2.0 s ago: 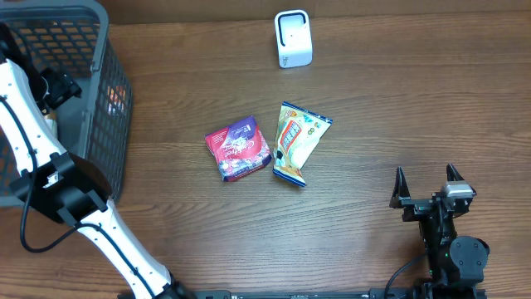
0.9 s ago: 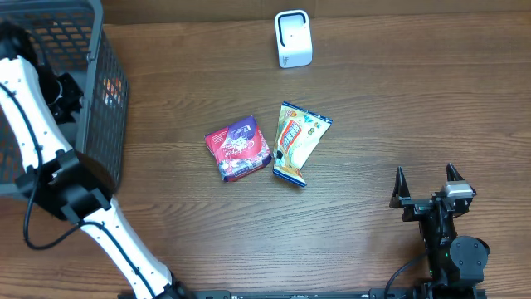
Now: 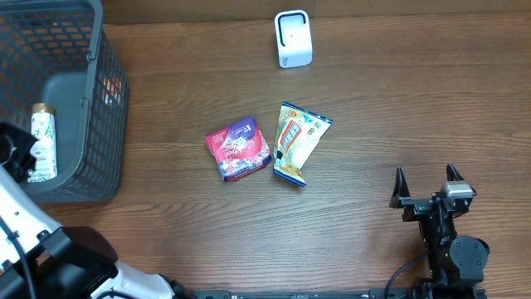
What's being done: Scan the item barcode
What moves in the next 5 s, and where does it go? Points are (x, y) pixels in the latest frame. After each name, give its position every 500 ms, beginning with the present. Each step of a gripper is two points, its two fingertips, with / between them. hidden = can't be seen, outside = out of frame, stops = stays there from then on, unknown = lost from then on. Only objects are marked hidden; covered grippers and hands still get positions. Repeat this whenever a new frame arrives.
grey plastic basket: (55, 98) (61, 109) (61, 109) (61, 109) (62, 111) (62, 113) (63, 115) stops
small orange packet: (112, 91) (119, 104) (119, 104) (119, 104) (119, 105) (120, 107) (121, 109) stops
white tube with gold cap: (42, 143) (45, 154) (45, 154) (44, 154) (45, 156) (46, 159) (47, 161) (50, 163) (55, 166) stops
robot's left gripper: (31, 173)/(31, 173) (30, 199)/(30, 199) (25, 207)/(25, 207) (12, 187)/(12, 186) (47, 198)/(47, 198) (65, 194)/(65, 194) (53, 189)/(53, 189) (87, 184)/(87, 184) (85, 161)/(85, 161) (19, 99)/(36, 69) (57, 98)/(78, 70)

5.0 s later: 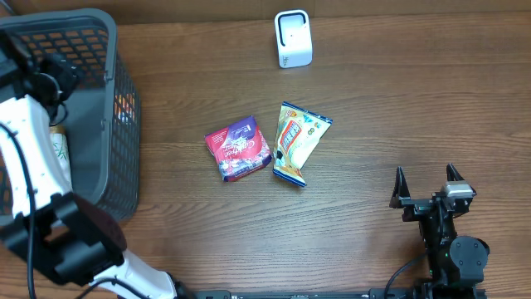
small orange packet: (124, 109) (124, 109) (124, 109) (124, 109) (123, 108) (121, 110) (91, 102) (50, 68) (155, 72) (223, 97) (275, 124)
robot's left gripper: (57, 98)/(78, 70) (85, 110)/(108, 91) (106, 117)/(127, 101) (105, 123)/(124, 110) (112, 126)/(125, 118) (120, 123)/(121, 123) (87, 119)/(87, 119) (37, 80)/(37, 80) (156, 84)/(157, 84) (242, 116)/(242, 116) (264, 125)/(264, 125)

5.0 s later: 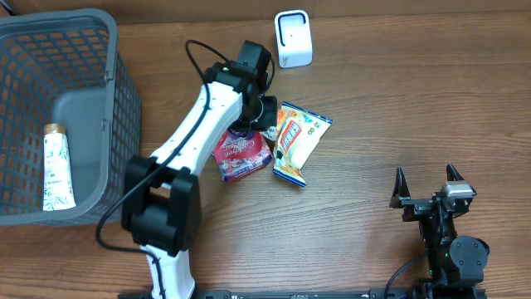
small orange packet: (275, 124) (277, 138) (277, 146) stops
yellow snack bag: (299, 143) (306, 145) (311, 146) stops
robot's left gripper: (264, 125)/(264, 125) (276, 141)/(280, 141) (257, 132)/(276, 131) (193, 76)/(240, 68) (6, 107)/(60, 73) (0, 130)/(50, 103) (31, 142)/(76, 125) (24, 148)/(67, 129) (35, 140)/(77, 124) (44, 151)/(86, 140) (49, 158)/(91, 151)

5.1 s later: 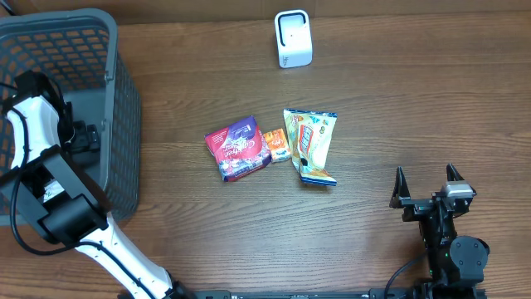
white tube with gold cap: (57, 168) (65, 166) (74, 162) (76, 126) (76, 82) (76, 38) (175, 86) (273, 133) (287, 150) stops
robot's left gripper: (50, 159)/(91, 152) (54, 166)/(91, 156) (79, 168)/(92, 164) (79, 142)/(80, 142) (52, 62)/(52, 61) (86, 22)/(86, 22) (250, 39)/(251, 39) (274, 110)/(274, 110) (286, 137)/(286, 137) (269, 145)/(282, 143) (233, 97)/(253, 93)

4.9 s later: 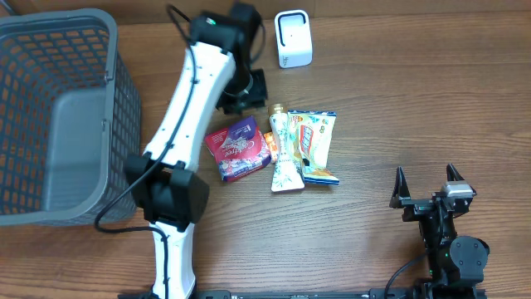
robot's left gripper: (241, 110)/(257, 106) (193, 81)/(239, 71) (125, 110)/(160, 97) (137, 136)/(137, 136) (119, 149)/(119, 149) (122, 123)/(122, 123) (115, 108)/(115, 108) (107, 105)/(108, 104) (110, 91)/(152, 70) (106, 89)/(150, 68) (85, 86)/(134, 65)

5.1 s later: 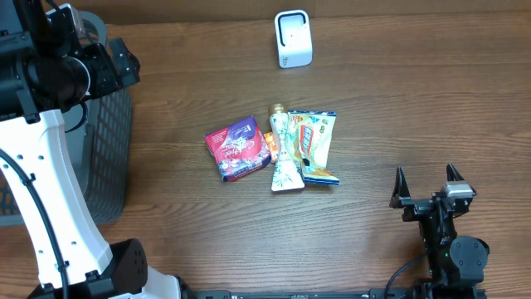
white tube with gold cap: (285, 149) (285, 149) (285, 149) (285, 149) (285, 149) (285, 149) (285, 149) (282, 140) stops
yellow snack bag: (313, 146) (313, 146) (313, 146) (313, 146) (313, 146) (313, 146) (313, 146) (312, 142) (316, 140) (327, 125) (337, 110)
robot's right gripper: (399, 170)/(446, 166) (351, 212)/(384, 174) (372, 203)/(415, 160) (351, 139)/(362, 116) (303, 167)/(335, 160) (310, 180)/(347, 162) (302, 194)/(327, 165) (316, 174)/(333, 153) (331, 160)/(331, 160) (332, 122)/(332, 122) (334, 139)/(334, 139)

